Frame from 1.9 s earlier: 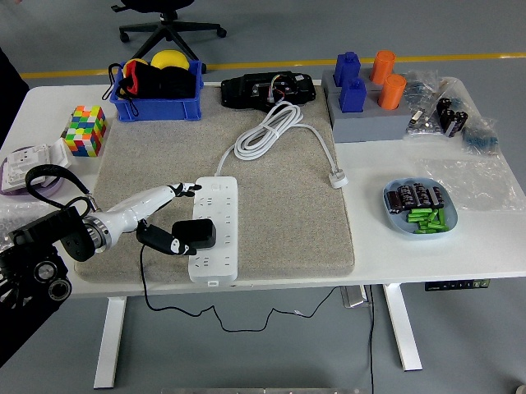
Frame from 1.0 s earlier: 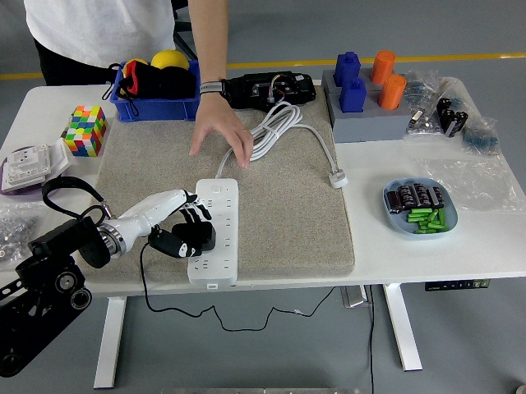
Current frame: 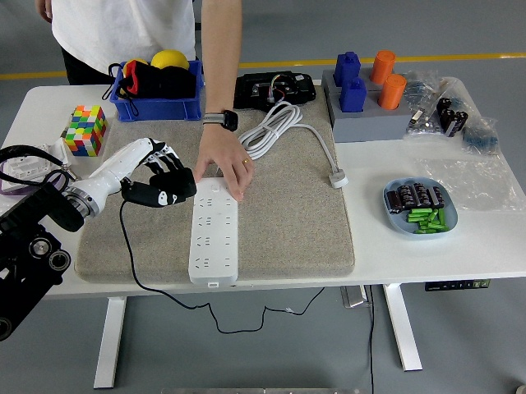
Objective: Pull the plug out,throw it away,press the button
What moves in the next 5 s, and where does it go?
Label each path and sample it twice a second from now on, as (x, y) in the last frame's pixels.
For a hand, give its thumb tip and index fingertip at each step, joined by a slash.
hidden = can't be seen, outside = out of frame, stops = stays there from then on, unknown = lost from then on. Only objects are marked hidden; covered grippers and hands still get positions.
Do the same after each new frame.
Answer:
black power adapter plug: (173, 185) (160, 204) (151, 219) (151, 223) stops
white and black robot hand: (184, 199)/(182, 171) (174, 209)/(174, 171) (173, 209)/(173, 160) (197, 196)/(201, 143) (208, 184)/(219, 171) (211, 184)/(223, 184) (205, 187)/(217, 187) (208, 188)/(219, 189) (198, 149)/(212, 145) (158, 149)/(149, 113) (134, 143)/(109, 108)
human hand with wristwatch on the right: (196, 181)/(239, 199) (207, 177)/(240, 191) (214, 174)/(240, 185) (213, 174)/(239, 185) (213, 174)/(239, 185) (212, 173)/(233, 181) (211, 173)/(232, 181) (213, 173)/(233, 181) (212, 173)/(233, 181) (79, 87)/(96, 96) outside
human hand on the left: (49, 16)/(49, 21) (49, 19)/(49, 25) (50, 22)/(50, 29) (48, 27)/(49, 34) (48, 28)/(48, 34) (48, 28)/(48, 34) (48, 29)/(48, 35) (49, 29)/(50, 35) (45, 29)/(48, 36) outside outside

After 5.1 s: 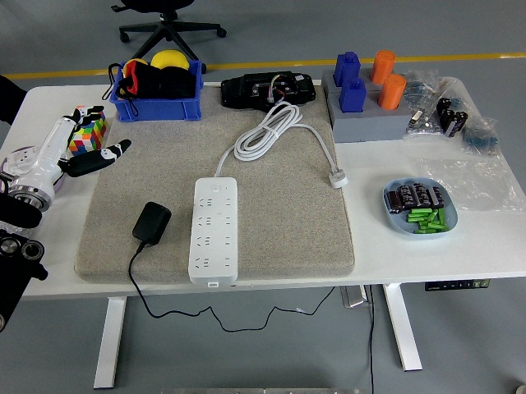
white and black robot hand: (130, 141)/(103, 108) (124, 135)/(99, 99) (122, 130)/(99, 94) (124, 137)/(102, 103) (124, 141)/(103, 107) (123, 141)/(102, 108) (123, 140)/(103, 108) stops

